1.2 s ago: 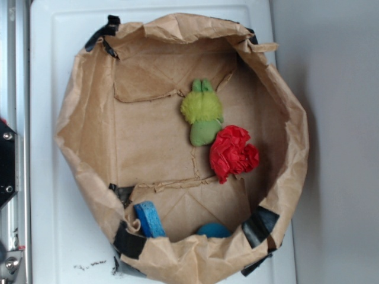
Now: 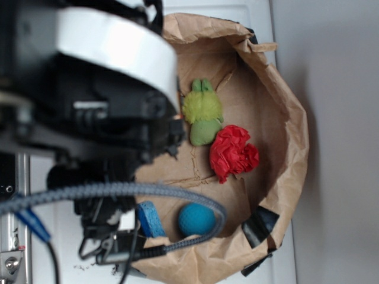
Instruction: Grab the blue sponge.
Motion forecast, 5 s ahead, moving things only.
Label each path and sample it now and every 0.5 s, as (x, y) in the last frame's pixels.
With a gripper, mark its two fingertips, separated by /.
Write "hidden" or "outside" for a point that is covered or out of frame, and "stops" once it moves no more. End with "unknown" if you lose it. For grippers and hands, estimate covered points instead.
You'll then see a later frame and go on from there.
blue sponge: (152, 225) (152, 225) (152, 225) (153, 231) (155, 240) (157, 249) (163, 257) (177, 238) (185, 227) stops
teal ball: (197, 220) (197, 226) (197, 227) (194, 232) (190, 239) (187, 248) (190, 261) (202, 250) (208, 244) stops
red crumpled paper: (233, 153) (233, 153) (233, 153) (234, 156) (234, 161) (235, 167) (233, 179) stops
green plush toy: (203, 113) (203, 113) (203, 113) (203, 116) (203, 121) (203, 126) (204, 137) stops
brown paper bag: (183, 149) (183, 149) (183, 149) (184, 153) (187, 158) (189, 164) (189, 172) stops
black robot gripper: (145, 98)/(145, 160) (166, 102)/(160, 160) (178, 123)/(165, 177) (166, 152)/(150, 203) (161, 175)/(143, 220) (158, 197)/(139, 239) (163, 219)/(154, 263) (191, 191)/(172, 234) (204, 157)/(184, 202) (179, 151)/(174, 202) (172, 177)/(177, 229)

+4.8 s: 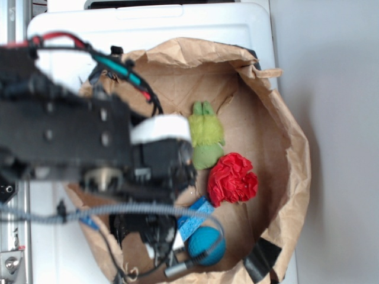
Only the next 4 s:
blue sponge: (185, 227) (186, 227) (186, 227) (187, 226) (188, 226) (188, 226) (189, 226) (185, 226) (177, 227)
teal ball: (207, 246) (207, 246) (207, 249) (207, 252) (207, 255) (207, 255) (206, 254) (202, 261) (197, 274)
red crumpled paper: (232, 179) (233, 179) (234, 179) (236, 178) (238, 177) (238, 177) (237, 178) (238, 175) (243, 167)
black robot gripper: (157, 163)/(163, 216) (189, 188)/(192, 238) (200, 168)/(200, 219) (211, 148)/(208, 199) (222, 127)/(216, 180) (200, 164)/(192, 214) (186, 197)/(181, 243) (175, 203)/(169, 245) (166, 201)/(155, 243)

